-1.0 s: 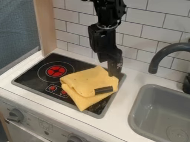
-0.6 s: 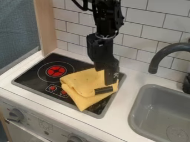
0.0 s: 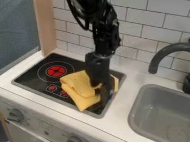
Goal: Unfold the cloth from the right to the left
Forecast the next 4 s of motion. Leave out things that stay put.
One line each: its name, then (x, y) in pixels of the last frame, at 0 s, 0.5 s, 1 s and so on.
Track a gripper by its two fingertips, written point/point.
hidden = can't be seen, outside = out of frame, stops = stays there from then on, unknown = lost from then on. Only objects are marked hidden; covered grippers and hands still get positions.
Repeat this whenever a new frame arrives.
yellow cloth: (89, 87) (90, 88) (91, 89) (86, 83) (81, 81) (75, 80) (68, 78) stops
black robot gripper: (104, 105)/(94, 86) (102, 99)/(97, 93) (102, 98)/(99, 95) (83, 72)/(81, 70) (69, 64)/(66, 63) (56, 62)/(54, 60) (43, 62)/(41, 62) (46, 64)/(37, 61) (48, 65)/(35, 58)

